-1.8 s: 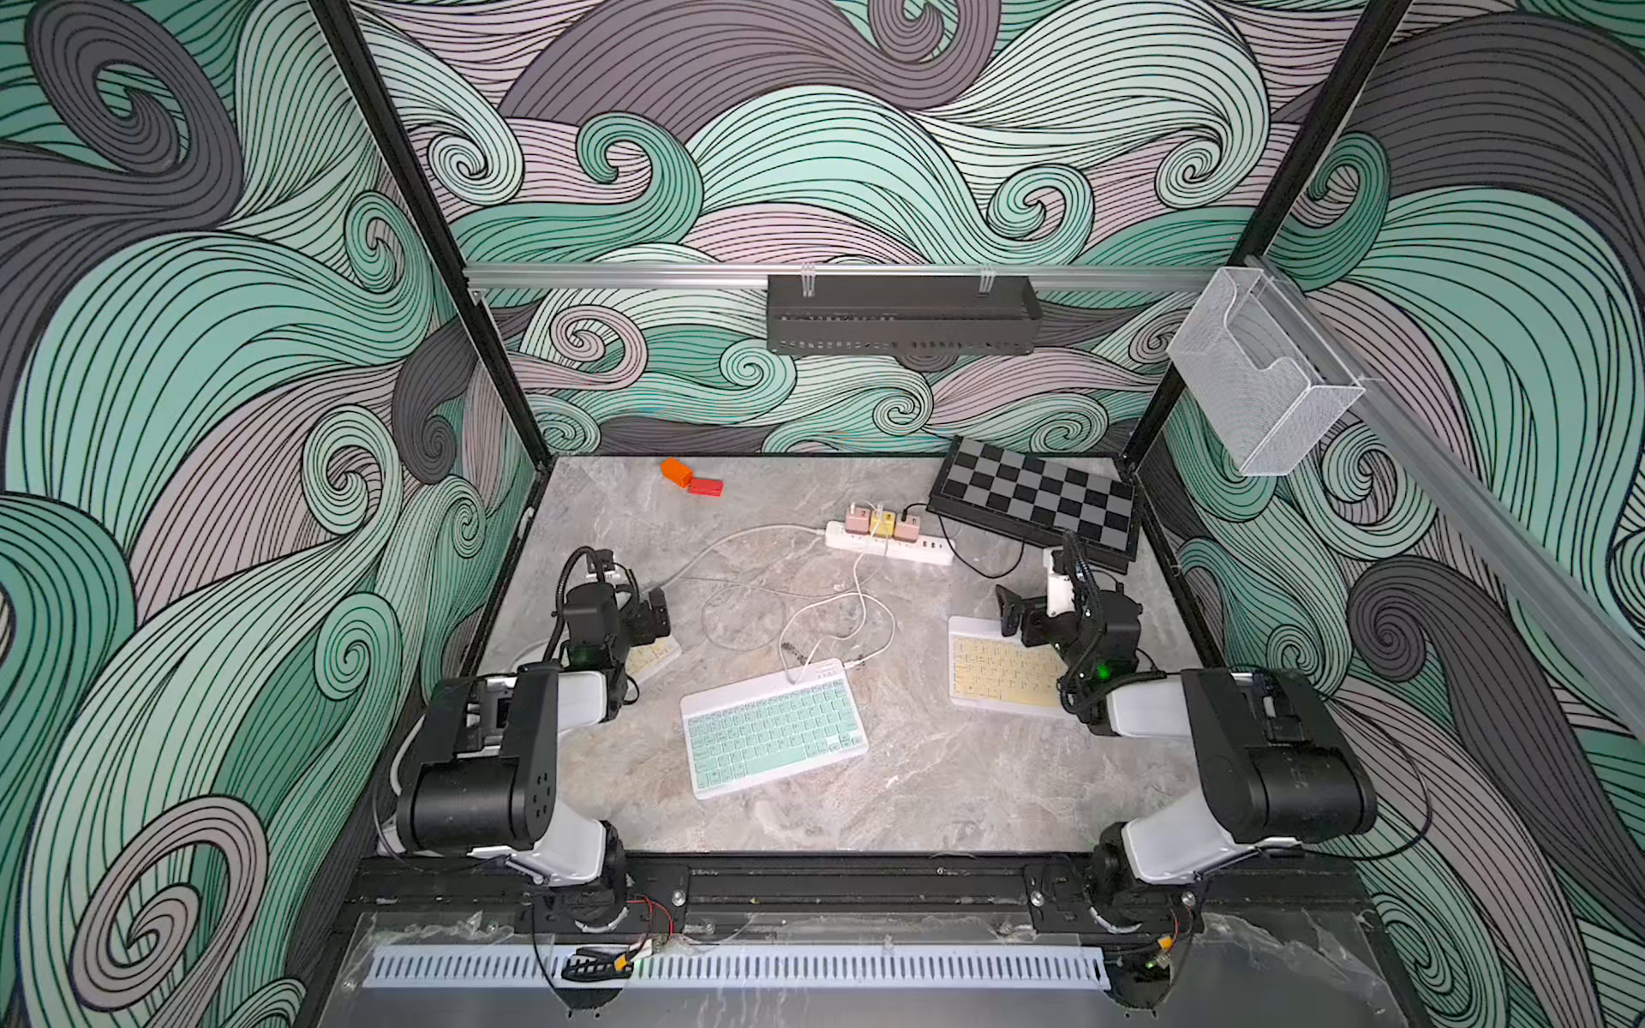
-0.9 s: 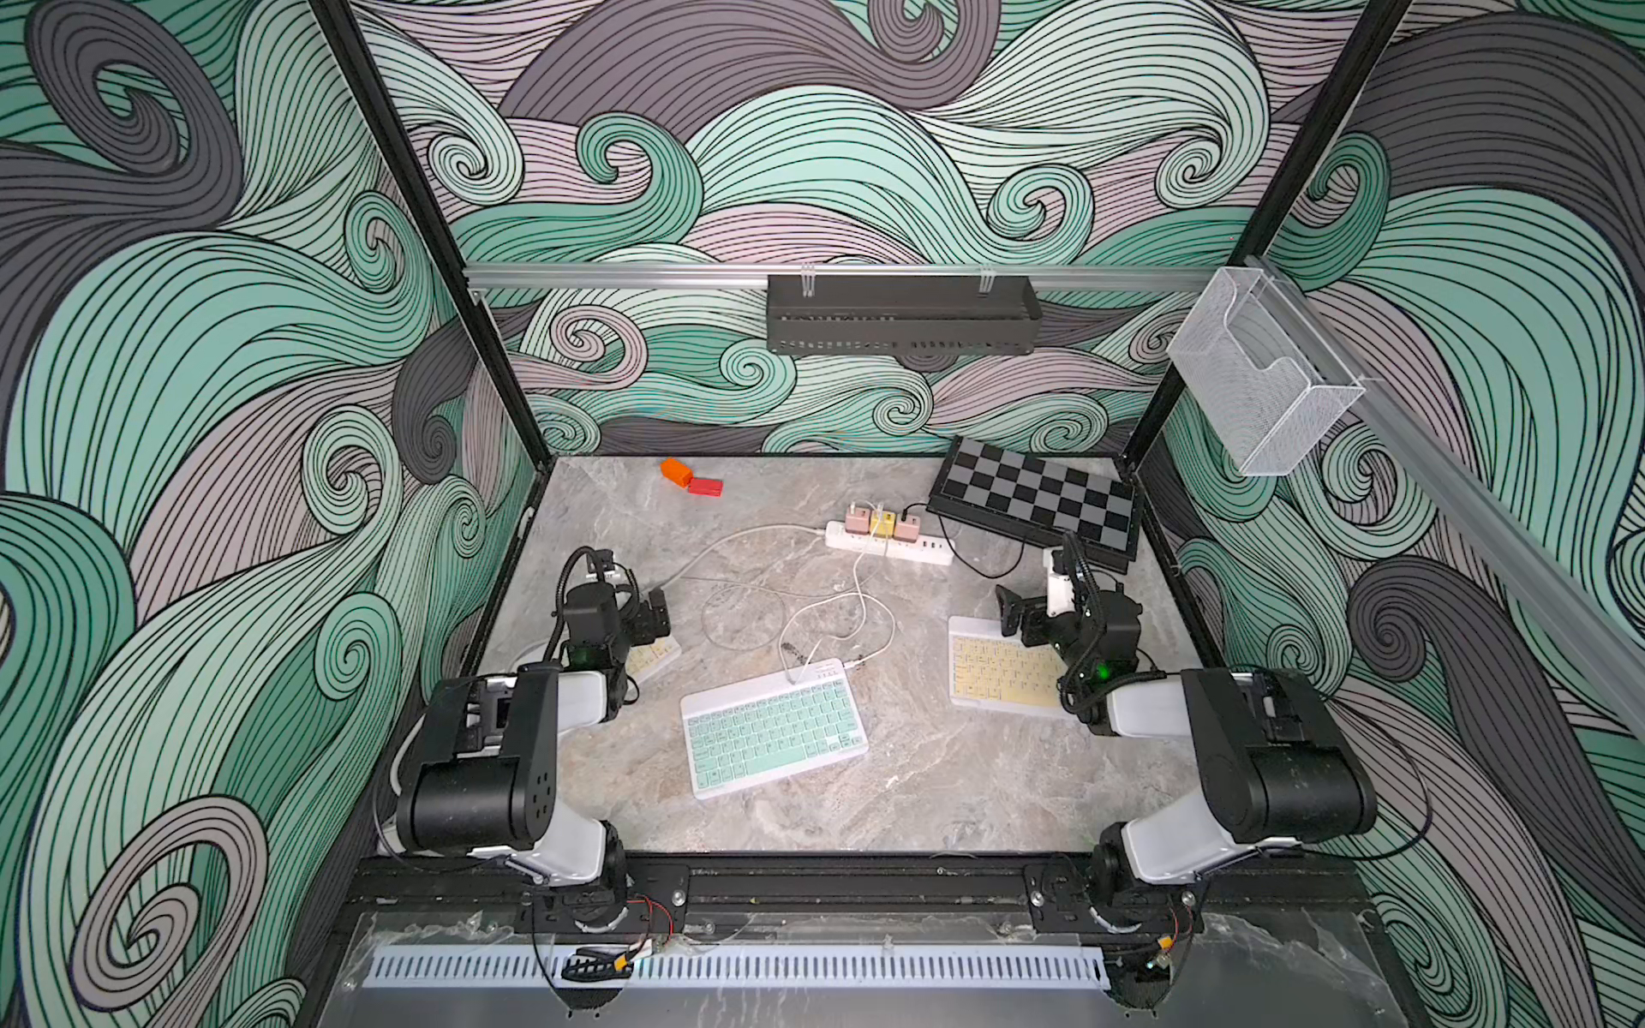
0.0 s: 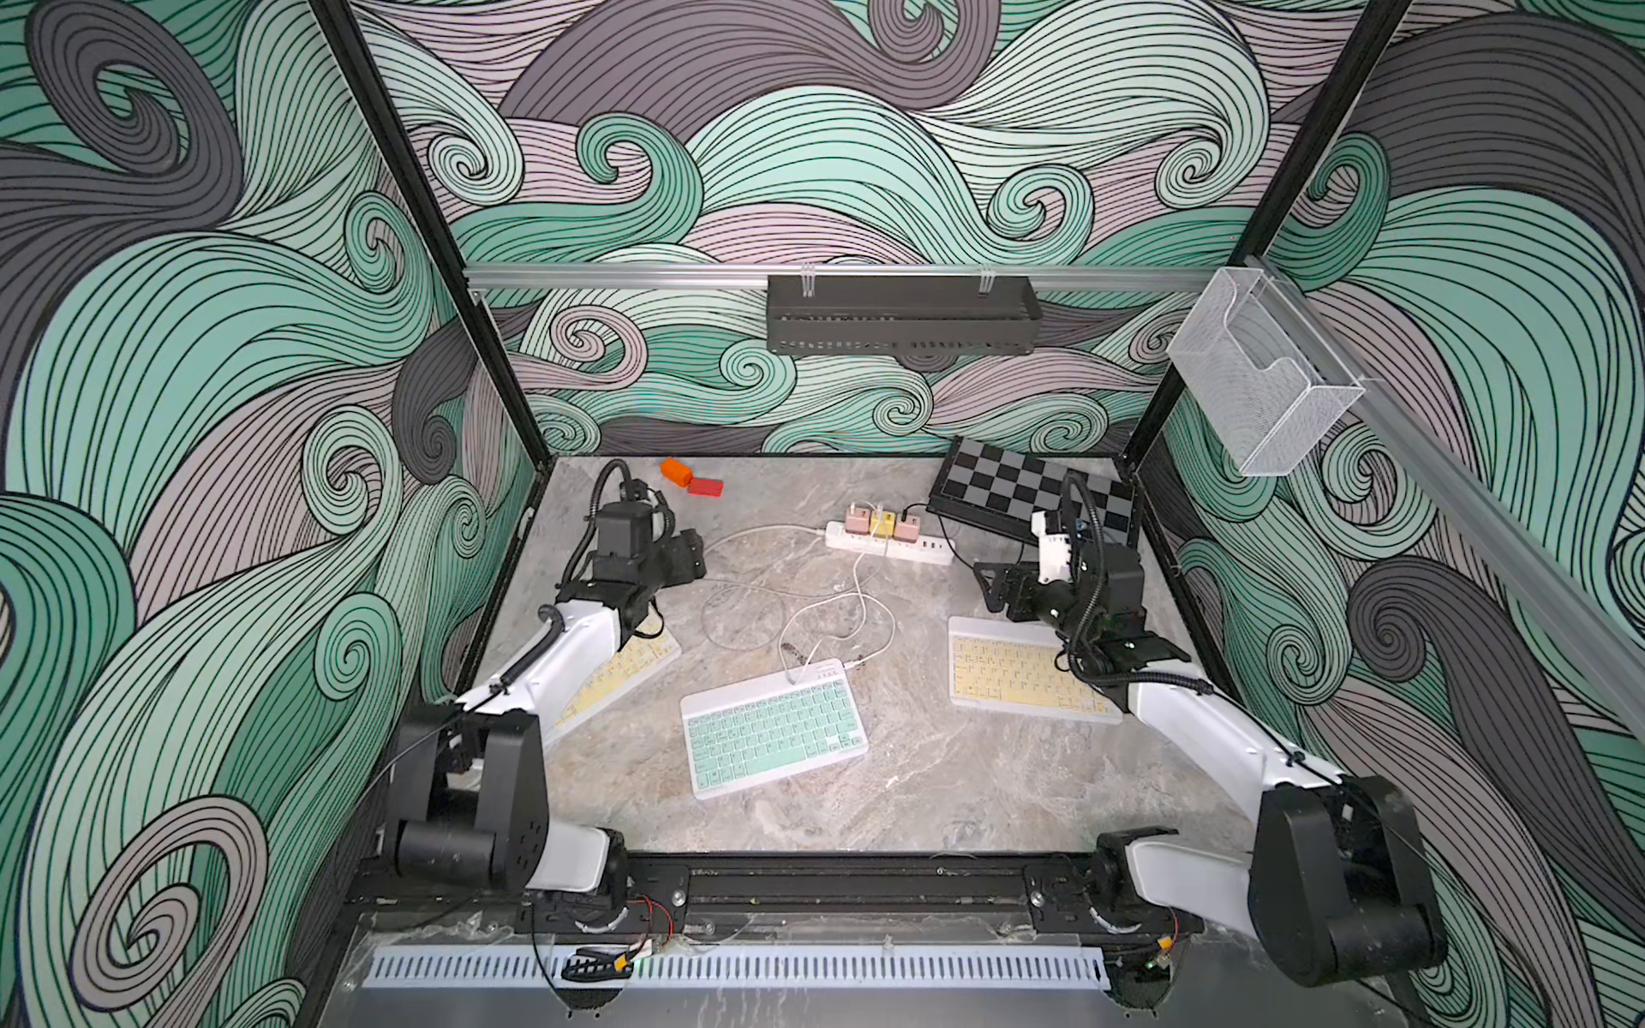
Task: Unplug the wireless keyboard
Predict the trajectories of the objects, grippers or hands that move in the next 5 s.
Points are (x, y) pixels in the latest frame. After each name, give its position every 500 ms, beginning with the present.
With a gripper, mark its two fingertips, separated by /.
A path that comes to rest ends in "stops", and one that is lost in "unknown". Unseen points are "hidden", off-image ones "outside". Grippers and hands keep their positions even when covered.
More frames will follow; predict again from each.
white power strip: (889, 542) (889, 542) (889, 545) (889, 547) (889, 550) (894, 558) (897, 565) (892, 576) (884, 583) (883, 588) (884, 607)
pink charger with white cable: (859, 517) (859, 517) (859, 521) (859, 525) (859, 529) (866, 540) (869, 553) (866, 555) (864, 558) (860, 564) (861, 586)
yellow charger: (884, 522) (884, 522) (884, 525) (884, 529) (884, 532) (889, 540) (892, 545) (892, 553) (889, 560) (888, 567) (887, 586)
pink charger with black cable: (907, 527) (907, 527) (908, 529) (909, 532) (910, 535) (915, 540) (915, 537) (915, 550) (912, 565) (911, 572) (910, 586)
left gripper: (694, 532)/(702, 571) (779, 491)/(779, 524) (807, 501)/(804, 531) (835, 511)/(829, 538) (864, 522)/(853, 545) (876, 535)/(864, 555) (879, 545)/(861, 563) (874, 545)/(856, 565) (876, 547)/(856, 565) (873, 555)/(851, 572) (871, 581)/(846, 596)
right gripper: (977, 565)/(990, 609) (943, 545)/(969, 583) (940, 550)/(967, 588) (936, 555)/(966, 592) (933, 560)/(964, 596) (930, 565)/(961, 599) (928, 565)/(961, 601) (923, 565)/(959, 601) (918, 565)/(959, 601) (910, 561)/(951, 593) (902, 576)/(941, 604)

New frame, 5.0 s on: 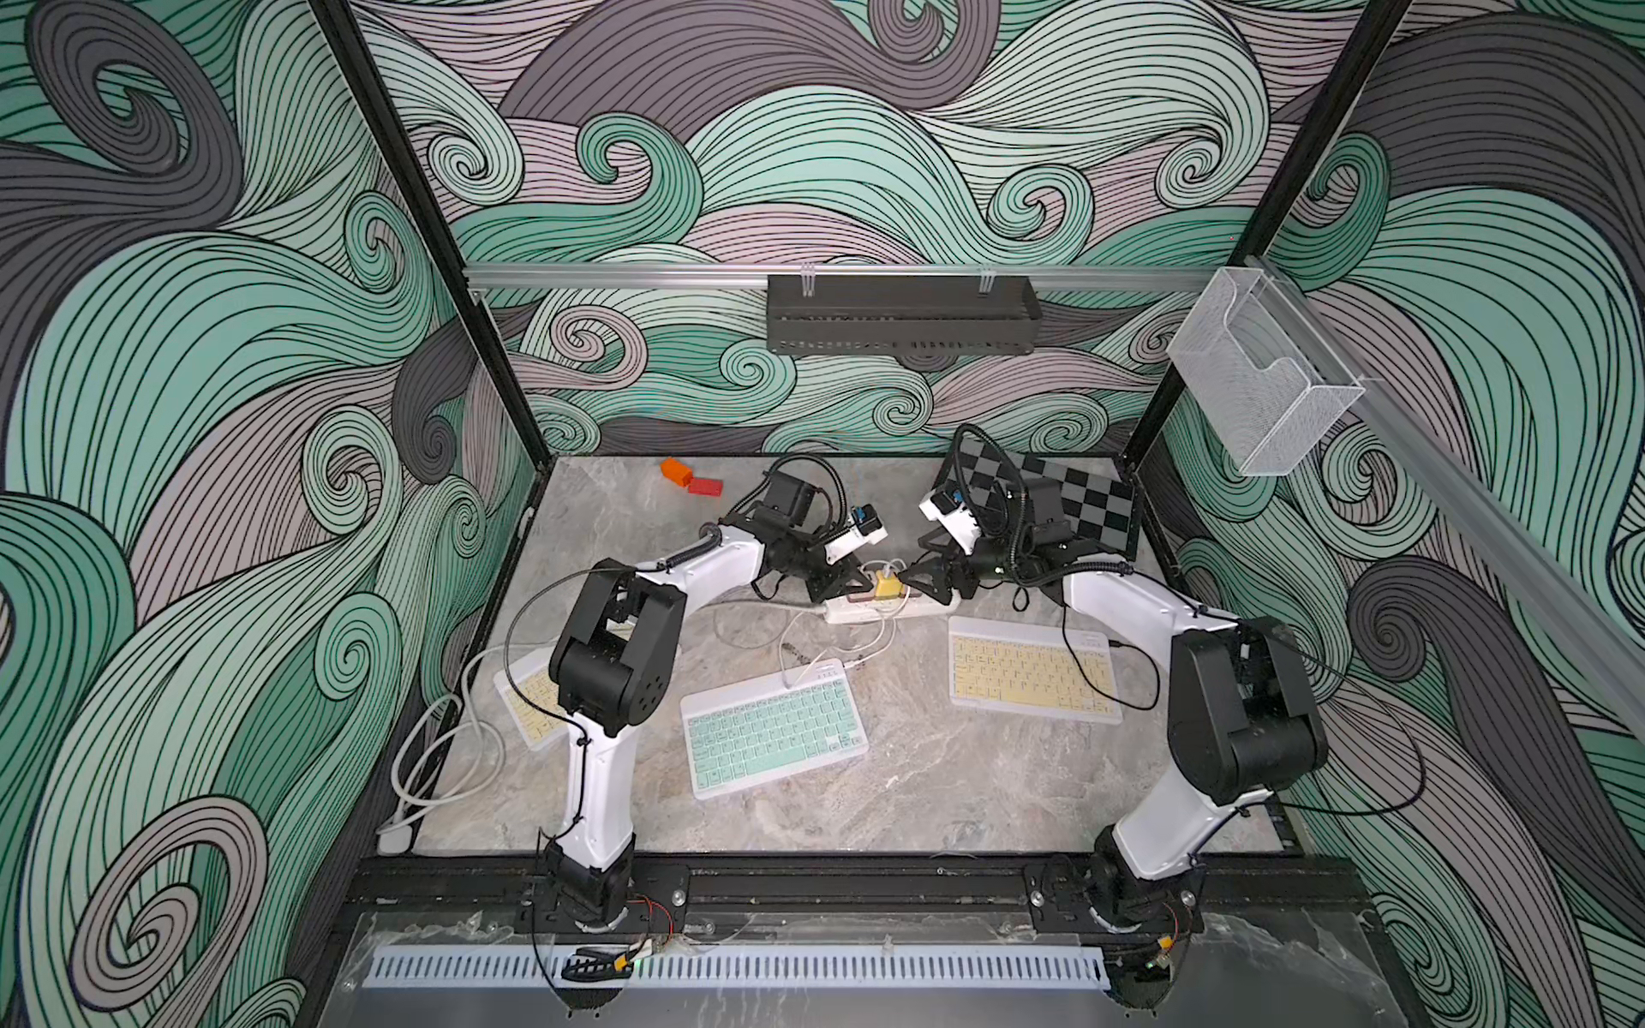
pink charger with white cable: (861, 586) (861, 586) (861, 586) (861, 589) (861, 585) (859, 582) (867, 569) (873, 555) stops
left gripper: (871, 581)/(846, 596) (851, 575)/(833, 595) (834, 574)/(822, 597) (828, 591)/(820, 614) (835, 584)/(824, 611) (827, 590)/(816, 616) (822, 578)/(814, 603) (825, 550)/(815, 576) (827, 536)/(818, 562) (838, 529)/(829, 558) (849, 529)/(839, 559)
right gripper: (902, 576)/(941, 604) (901, 579)/(941, 607) (900, 580)/(941, 609) (902, 578)/(941, 607) (900, 576)/(941, 605) (901, 576)/(941, 604) (902, 551)/(943, 582) (888, 549)/(929, 578) (876, 548)/(905, 573) (870, 550)/(892, 573) (870, 552)/(889, 574)

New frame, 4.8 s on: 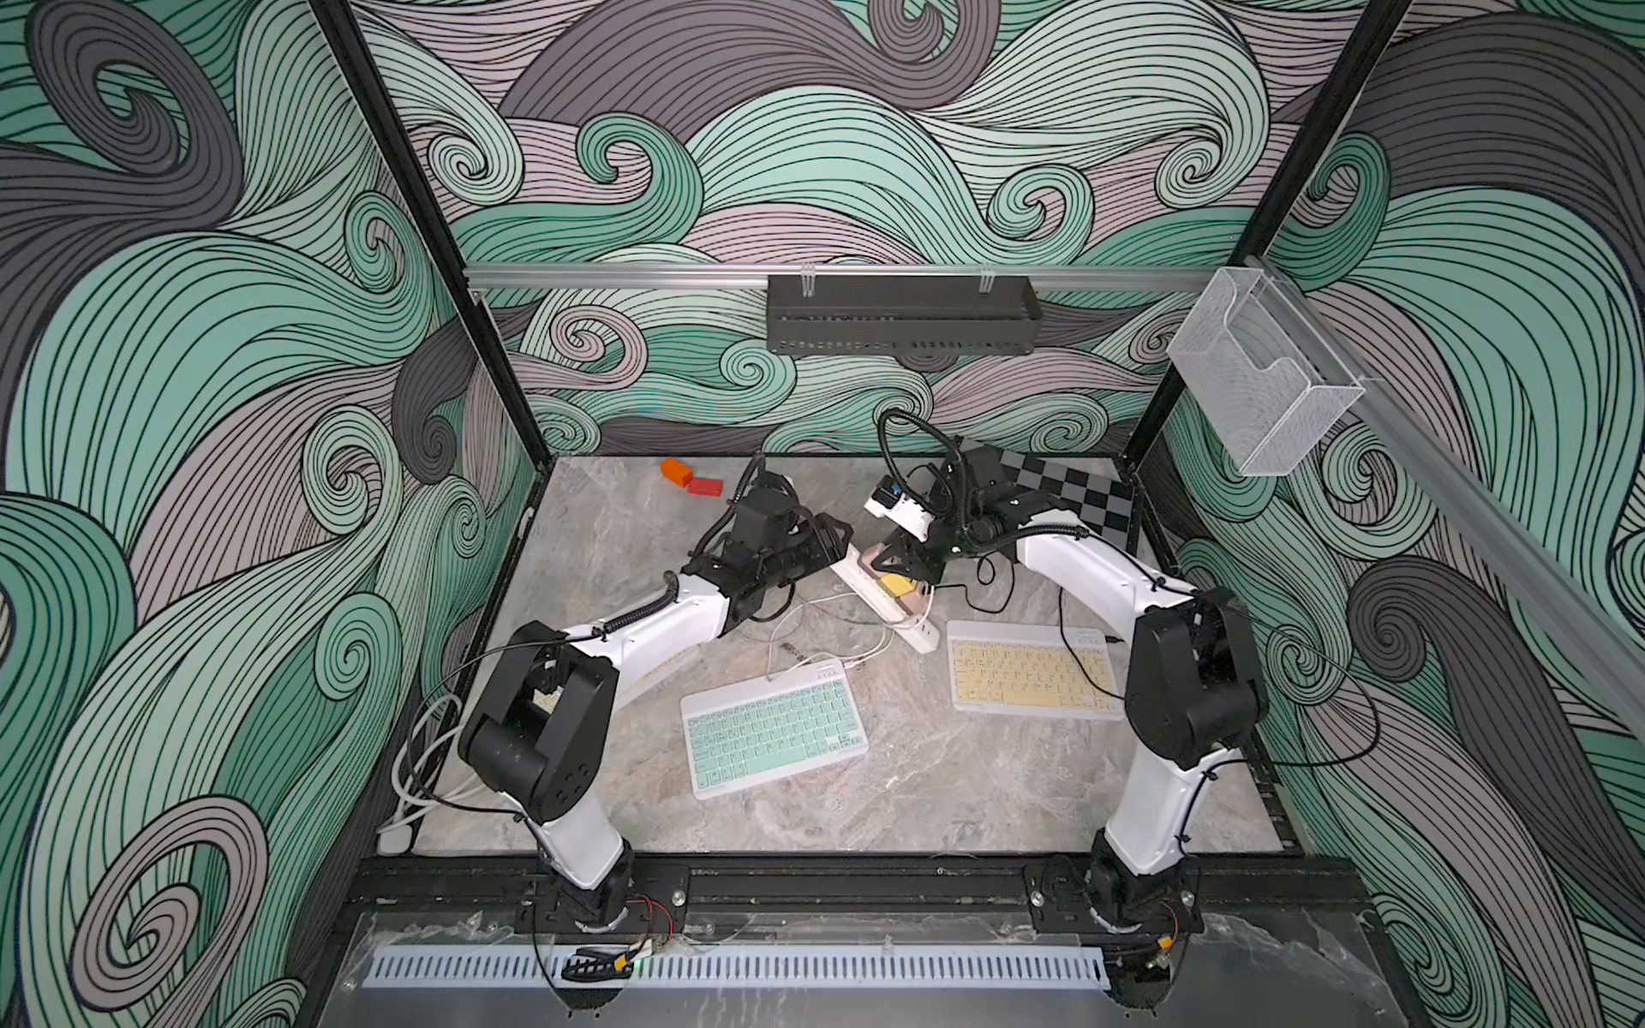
white power strip: (884, 599) (886, 596) (888, 594) (898, 594) (900, 591) (902, 590) (856, 580) (861, 565) (858, 551) (855, 535) (852, 533)
pink charger with white cable: (876, 560) (879, 556) (882, 553) (893, 555) (894, 551) (901, 547) (921, 509) (896, 480) (883, 472) (907, 457) (925, 437)
yellow charger: (897, 581) (897, 578) (898, 576) (908, 578) (910, 574) (912, 574) (864, 557) (866, 541) (858, 528) (852, 512) (847, 511)
pink charger with black cable: (912, 601) (912, 599) (913, 596) (924, 599) (925, 597) (927, 595) (884, 577) (886, 559) (881, 544) (873, 524) (869, 520)
white charging cable: (833, 622) (834, 622) (836, 622) (840, 622) (840, 622) (843, 621) (848, 611) (851, 601) (851, 598) (861, 592) (867, 587)
left gripper: (848, 527)/(838, 558) (852, 533)/(841, 563) (857, 540)/(844, 568) (870, 544)/(854, 573) (869, 543)/(854, 571) (870, 542)/(855, 570) (822, 534)/(810, 562) (822, 524)/(809, 552) (817, 518)/(807, 547) (810, 505)/(800, 534) (807, 503)/(796, 530)
right gripper: (869, 553)/(889, 576) (871, 550)/(888, 572) (875, 547)/(887, 568) (892, 547)/(891, 566) (894, 543)/(892, 561) (904, 540)/(899, 558) (924, 502)/(919, 520) (901, 472)/(894, 490) (891, 462)/(883, 480) (918, 447)/(907, 467) (938, 427)/(924, 447)

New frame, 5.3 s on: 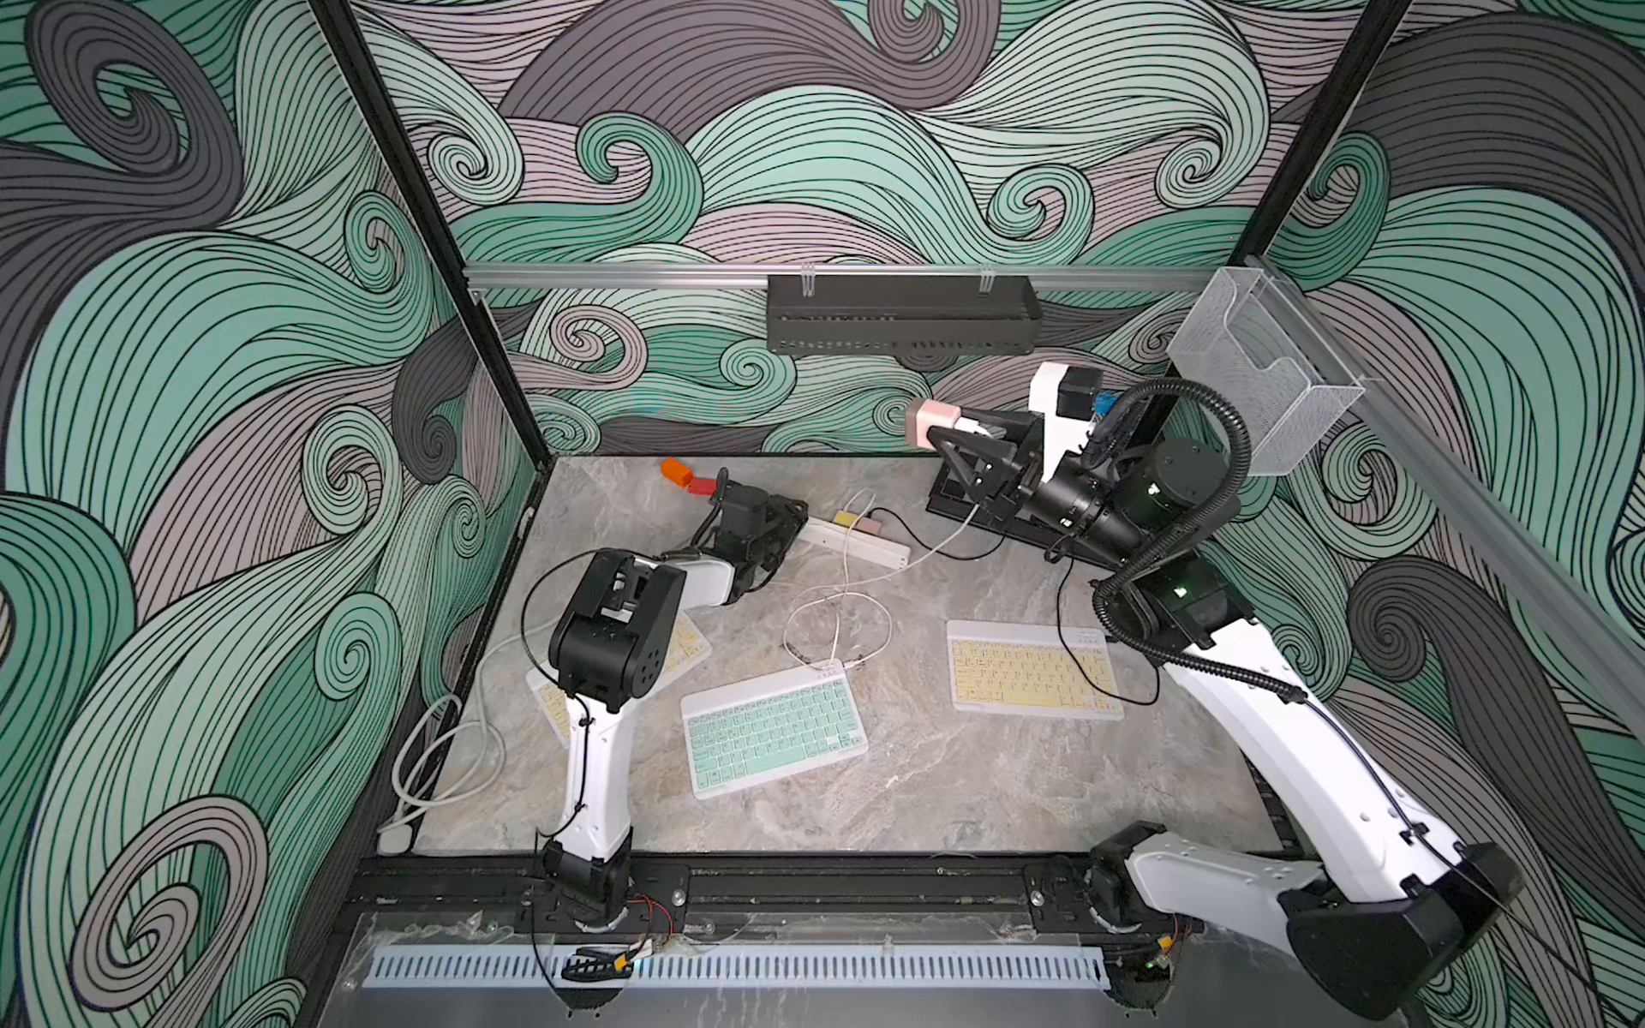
pink charger with white cable: (930, 421) (1013, 324) (907, 409) (892, 426) (879, 436) (882, 419) (876, 424) (874, 425) (877, 426) (883, 430) (885, 437)
left gripper: (807, 509)/(794, 535) (779, 460)/(769, 483) (812, 416)/(794, 452) (834, 423)/(819, 455) (853, 429)/(840, 457) (866, 427)/(851, 455) (870, 421)/(860, 444) stops
right gripper: (943, 414)/(928, 432) (1031, 314)/(1010, 337) (923, 398)/(910, 414) (904, 414)/(893, 428) (890, 424)/(879, 436) (892, 409)/(879, 419) (890, 410)/(877, 423) (892, 410)/(883, 427) (903, 419)/(894, 438) (917, 437)/(905, 453) (925, 452)/(914, 469)

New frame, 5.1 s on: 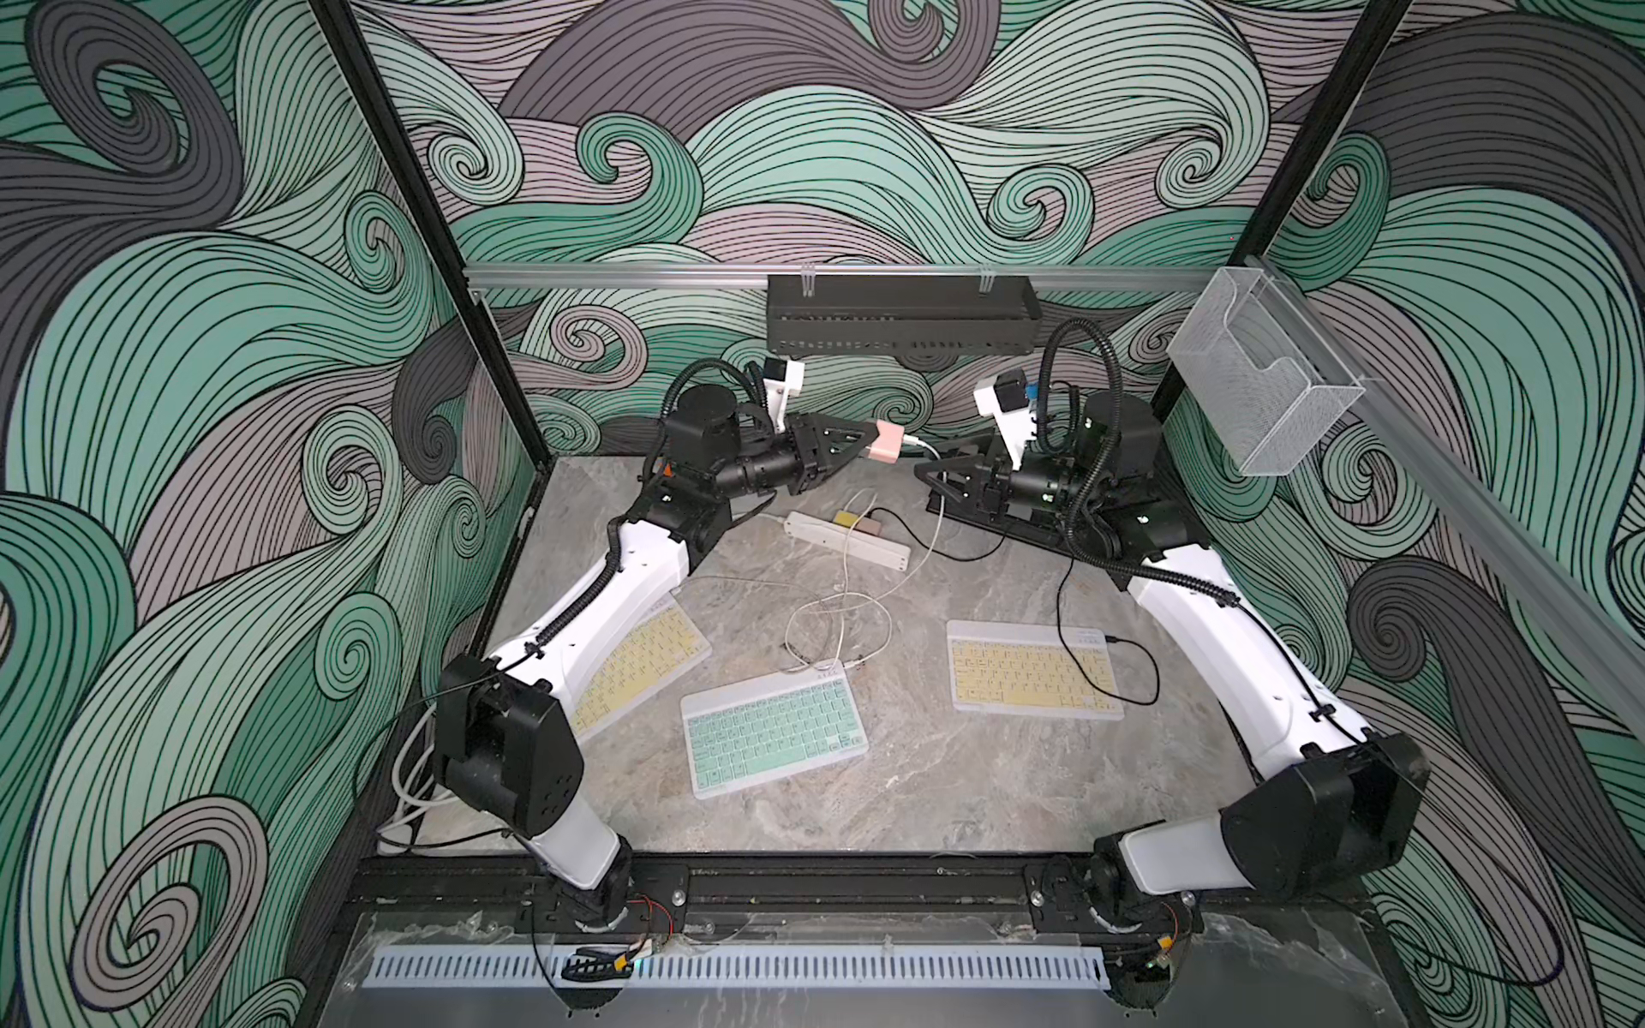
pink charger with white cable: (884, 439) (886, 447) (888, 449) (890, 449) (881, 458) (871, 468) (857, 463) (828, 461) (769, 474) (732, 531) (724, 548)
white charging cable: (861, 589) (861, 589) (862, 589) (863, 589) (859, 591) (856, 594) (857, 598) (850, 604) (821, 613) (799, 617) (799, 620)
left gripper: (879, 429)/(871, 450) (879, 437)/(871, 455) (881, 439)/(872, 457) (884, 438)/(873, 459) (886, 443)/(868, 466) (887, 447)/(864, 473) (873, 444)/(849, 470) (846, 443)/(821, 469) (784, 457)/(760, 484) (748, 518)/(722, 538) (742, 535)/(716, 555)
right gripper: (925, 455)/(915, 473) (918, 449)/(910, 464) (916, 447)/(907, 460) (915, 449)/(906, 462) (905, 456)/(896, 470) (894, 463)/(887, 478) (903, 474)/(896, 488) (898, 488)/(891, 501) (852, 506)/(845, 519) (800, 517)/(797, 531) (820, 517)/(840, 550)

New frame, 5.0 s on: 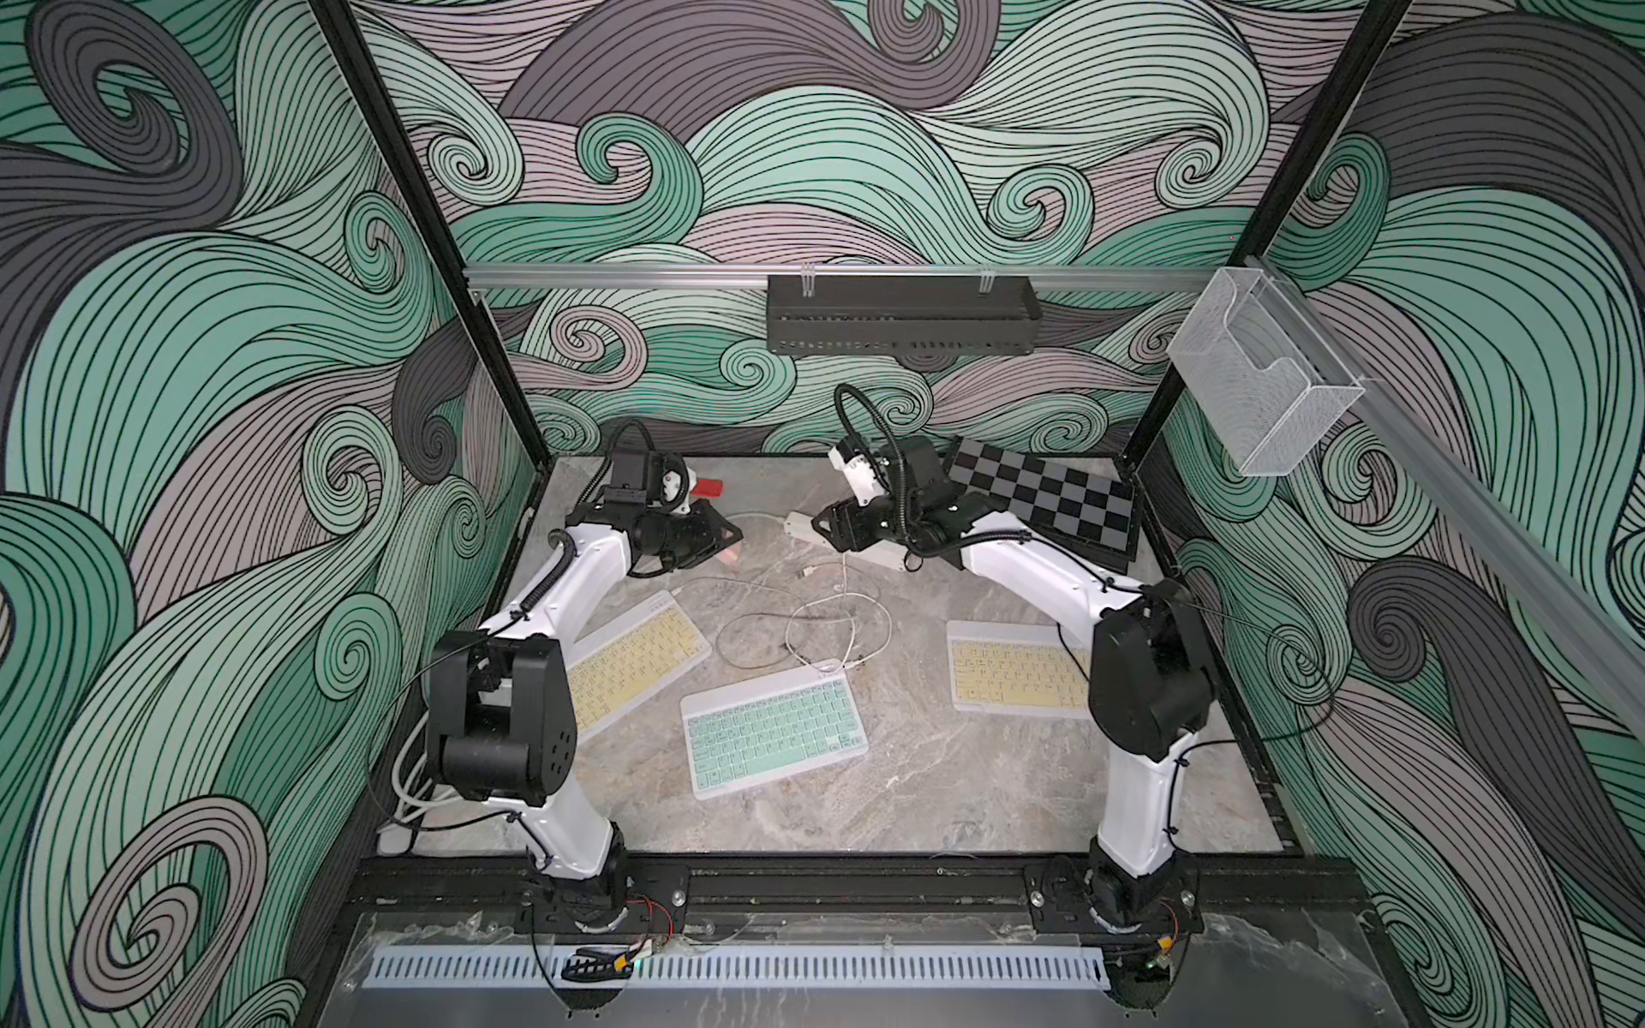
yellow keyboard: (620, 668) (620, 668) (620, 668) (620, 668) (620, 668) (620, 668) (620, 666) (624, 666) (659, 640) (735, 620) (766, 612)
left gripper: (743, 535)/(717, 555) (727, 537)/(704, 558) (731, 539)/(699, 563) (726, 546)/(686, 570) (714, 571)/(702, 587) (712, 578)/(702, 593) (710, 571)/(699, 584) (714, 573)/(704, 586) (746, 548)/(733, 561) (818, 530)/(805, 546) (838, 519)/(822, 535)
right gripper: (815, 517)/(835, 550) (887, 522)/(912, 558) (881, 531)/(909, 567) (873, 540)/(904, 576) (871, 545)/(902, 579) (869, 547)/(902, 581) (869, 547)/(902, 581) (869, 547)/(902, 581) (855, 565)/(891, 597) (843, 567)/(882, 600) (815, 576)/(856, 607)

